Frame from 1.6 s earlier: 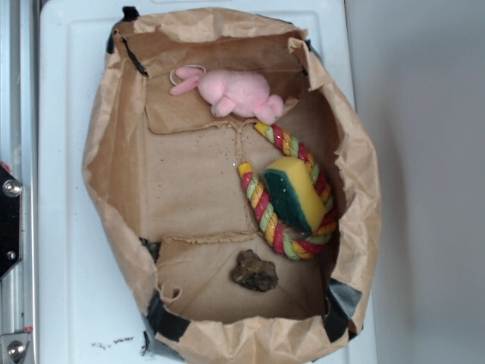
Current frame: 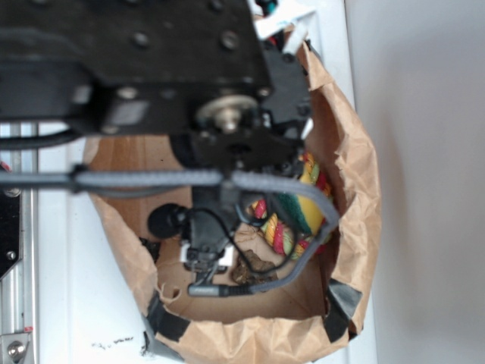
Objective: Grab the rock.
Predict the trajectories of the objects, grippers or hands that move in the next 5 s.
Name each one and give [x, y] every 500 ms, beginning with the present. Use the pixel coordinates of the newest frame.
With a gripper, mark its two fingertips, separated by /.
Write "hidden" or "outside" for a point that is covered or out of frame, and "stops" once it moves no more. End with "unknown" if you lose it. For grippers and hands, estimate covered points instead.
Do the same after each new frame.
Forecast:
black robot gripper: [208, 246]/[208, 159] [209, 269]/[209, 183] [210, 291]/[210, 207] [210, 299]/[210, 217] [212, 302]/[211, 221] [226, 307]/[222, 230] [242, 309]/[235, 233] [251, 304]/[243, 235] [257, 292]/[249, 248] [252, 276]/[244, 244] [243, 257]/[233, 225]

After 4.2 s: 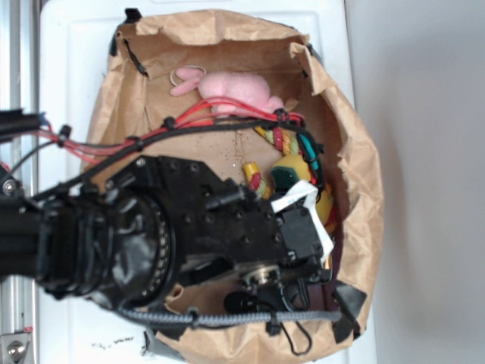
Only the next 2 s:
dark brown rock: hidden hidden hidden [222, 212] [217, 175]
black robot gripper: [258, 287]/[250, 256] [249, 268]/[240, 237] [240, 250]/[229, 218] [231, 232]/[219, 199] [225, 193]/[214, 157]

